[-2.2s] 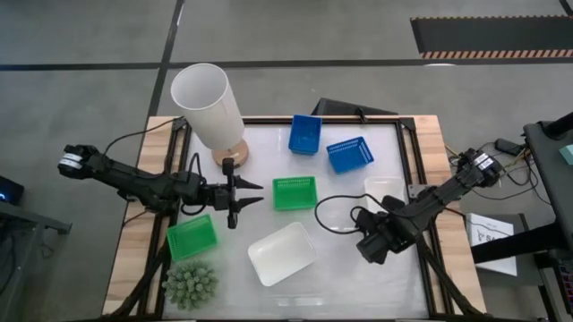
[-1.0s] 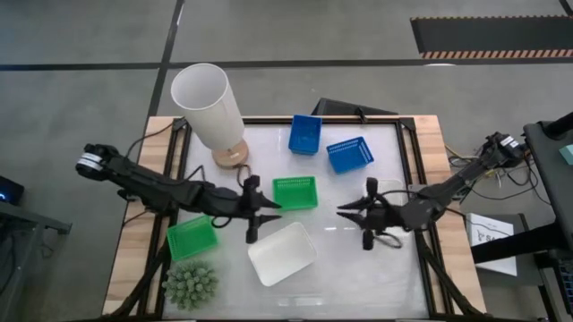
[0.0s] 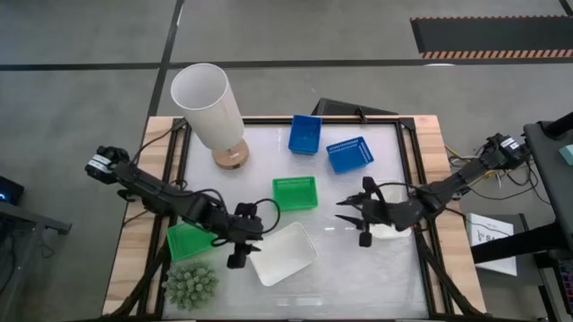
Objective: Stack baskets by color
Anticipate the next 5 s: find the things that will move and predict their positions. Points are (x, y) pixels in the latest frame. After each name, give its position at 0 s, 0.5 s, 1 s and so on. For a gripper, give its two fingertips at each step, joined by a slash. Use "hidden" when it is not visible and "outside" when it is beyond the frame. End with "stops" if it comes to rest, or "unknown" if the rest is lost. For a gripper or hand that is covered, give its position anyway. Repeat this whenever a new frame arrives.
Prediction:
white basket: (282, 254) (282, 254) (282, 254) (282, 254) (282, 254) (282, 254) (282, 254) (282, 254) (282, 251) (285, 246) (287, 241)
robot's left gripper: (263, 242)/(261, 251) (261, 231)/(258, 246) (259, 237)/(256, 251) (251, 242)/(247, 249) (244, 242)/(242, 246) (245, 246)/(243, 250) (246, 247)/(244, 250) (241, 245)/(238, 248) (230, 237)/(227, 241) (224, 232)/(222, 237) (229, 235)/(226, 240)
robot's right gripper: (335, 214)/(336, 205) (335, 215)/(336, 206) (334, 217)/(335, 209) (324, 228)/(324, 225) (316, 245)/(316, 245) (285, 271)/(285, 271) (270, 279)/(271, 274) (256, 272)/(261, 260) (253, 267)/(257, 258) (270, 276)/(272, 270) (283, 272)/(283, 270)

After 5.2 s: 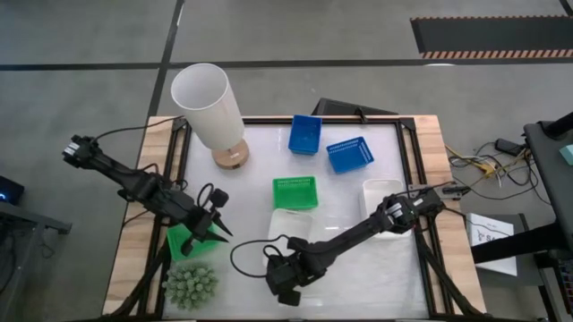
white basket: (288, 239) (304, 236) (321, 223) (338, 203) (356, 183) (362, 185) (386, 196) (388, 201) (389, 199) (388, 203) (387, 206)
robot's left gripper: (232, 237)/(229, 241) (236, 239)/(233, 243) (238, 239)/(235, 243) (257, 247)/(255, 252) (252, 225)/(251, 231) (251, 225)/(249, 231) (252, 225)/(251, 231) (253, 223)/(252, 229) (253, 223)/(252, 229) (253, 222)/(252, 227) (256, 218)/(255, 223)
robot's right gripper: (285, 273)/(285, 273) (314, 271)/(314, 271) (335, 249)/(335, 249) (353, 216)/(353, 216) (369, 215)/(369, 215) (374, 212)/(374, 212) (393, 225)/(393, 225) (397, 230)/(397, 230) (397, 229)/(397, 229) (397, 231)/(397, 229) (390, 232)/(391, 223)

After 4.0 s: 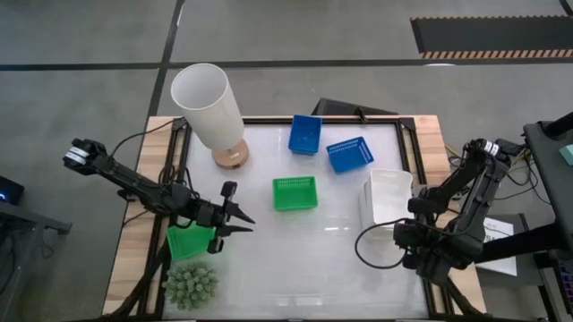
green basket: (192, 238) (192, 238) (192, 238) (192, 238) (192, 238) (192, 238) (192, 238) (192, 238) (192, 238) (191, 241) (204, 243)
robot's left gripper: (253, 223)/(252, 229) (253, 222)/(252, 227) (256, 218)/(255, 223) (275, 219)/(275, 224) (267, 221)/(267, 225) (239, 236)/(240, 239) (239, 241)/(240, 245) (208, 249)/(211, 252) (211, 244)/(216, 252) (211, 245)/(214, 250) (222, 249)/(222, 249)
robot's right gripper: (397, 229)/(397, 229) (397, 231)/(397, 229) (390, 232)/(391, 223) (366, 227)/(367, 224) (364, 221)/(364, 221) (354, 198)/(354, 198) (313, 207)/(313, 207) (318, 193)/(318, 193) (319, 194)/(319, 194) (319, 194)/(319, 194) (334, 197)/(334, 197)

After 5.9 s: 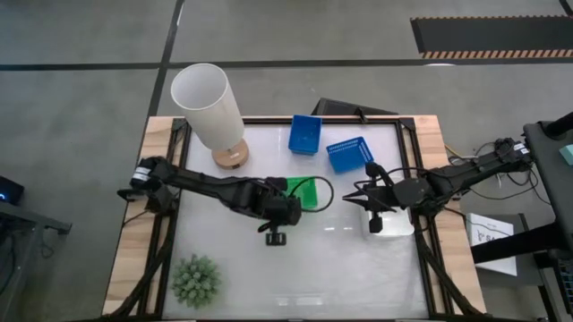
green basket: (275, 199) (288, 189) (293, 189) stops
robot's left gripper: (290, 216)/(290, 216) (301, 200)/(301, 200) (301, 195)/(301, 201) (294, 204)/(292, 214) (297, 199)/(295, 208) (299, 195)/(298, 203) (298, 199)/(298, 199) (297, 198)/(297, 199) (298, 196)/(297, 205) (290, 202)/(288, 212) (276, 188)/(276, 199)
robot's right gripper: (343, 199)/(343, 199) (343, 199)/(343, 199) (344, 199)/(344, 199) (344, 199)/(344, 199) (344, 199)/(344, 199) (344, 199)/(344, 199) (344, 199)/(344, 199) (344, 199)/(344, 199) (344, 199)/(344, 199) (342, 190)/(342, 190) (335, 156)/(335, 156)

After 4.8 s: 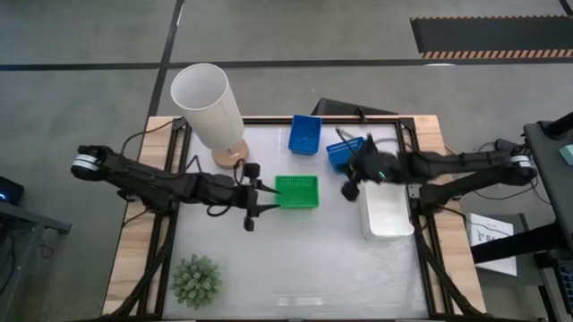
blue basket: (350, 155) (350, 155) (350, 155) (350, 155) (349, 143) (330, 135) (307, 128) (306, 132) stops
robot's left gripper: (281, 193)/(280, 203) (271, 181)/(271, 192) (269, 179)/(269, 189) (269, 179)/(269, 189) (269, 179)/(269, 190) (269, 179)/(269, 190) (269, 179)/(269, 190) (268, 180)/(268, 190) (238, 180)/(239, 188) (228, 188)/(228, 189) (223, 187)/(223, 187)
robot's right gripper: (335, 169)/(335, 169) (334, 156)/(335, 154) (326, 164)/(332, 159) (328, 162)/(331, 160) (334, 159)/(334, 159) (314, 135)/(314, 135) (306, 142)/(306, 142) (304, 146)/(305, 140) (306, 168)/(306, 164) (338, 180)/(338, 178) (366, 178)/(366, 176)

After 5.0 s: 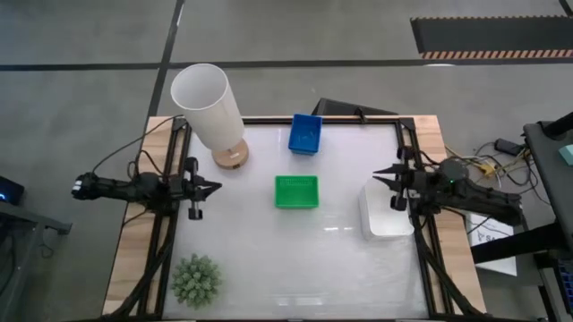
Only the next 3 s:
robot's right gripper: (366, 178)/(366, 176) (363, 195)/(363, 193) (363, 205)/(362, 203) stops

